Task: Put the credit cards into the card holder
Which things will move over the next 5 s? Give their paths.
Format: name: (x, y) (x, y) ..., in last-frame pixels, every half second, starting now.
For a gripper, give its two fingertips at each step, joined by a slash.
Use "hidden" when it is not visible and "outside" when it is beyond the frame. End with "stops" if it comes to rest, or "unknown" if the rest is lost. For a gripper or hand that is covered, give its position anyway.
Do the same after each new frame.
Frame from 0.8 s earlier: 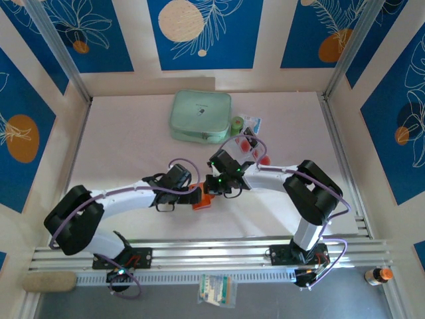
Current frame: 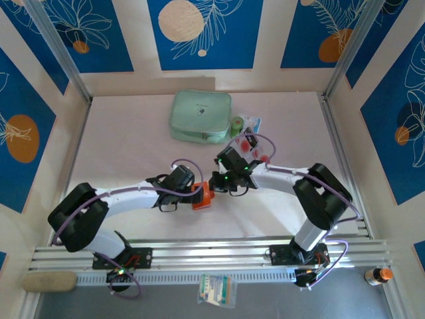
robot's right gripper: (212, 187)/(212, 187) (217, 186)/(222, 186) (211, 188)/(216, 188) (215, 190)/(215, 190) (214, 188)/(216, 188) (215, 189)/(216, 189) (211, 189)/(211, 189) (207, 191)/(207, 191) stops

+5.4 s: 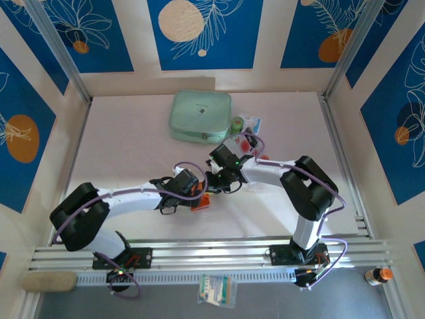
robot's left gripper: (172, 193)/(195, 197) (172, 193)/(195, 197) (172, 193)/(195, 197) (172, 193)/(195, 197) (173, 187)/(196, 191) (156, 158)/(181, 157) (117, 143)/(144, 139) (113, 154)/(138, 152) (121, 151)/(145, 151) (126, 153)/(149, 154) (126, 151)/(148, 152)
robot's right gripper: (204, 191)/(204, 191) (204, 192)/(204, 192) (205, 192)/(205, 192) (205, 192)/(205, 192) (208, 193)/(211, 194) (232, 141)/(250, 148) (294, 139)/(313, 152) (284, 149)/(307, 155) (273, 148)/(295, 150) (271, 147)/(292, 148) (270, 147)/(292, 147)

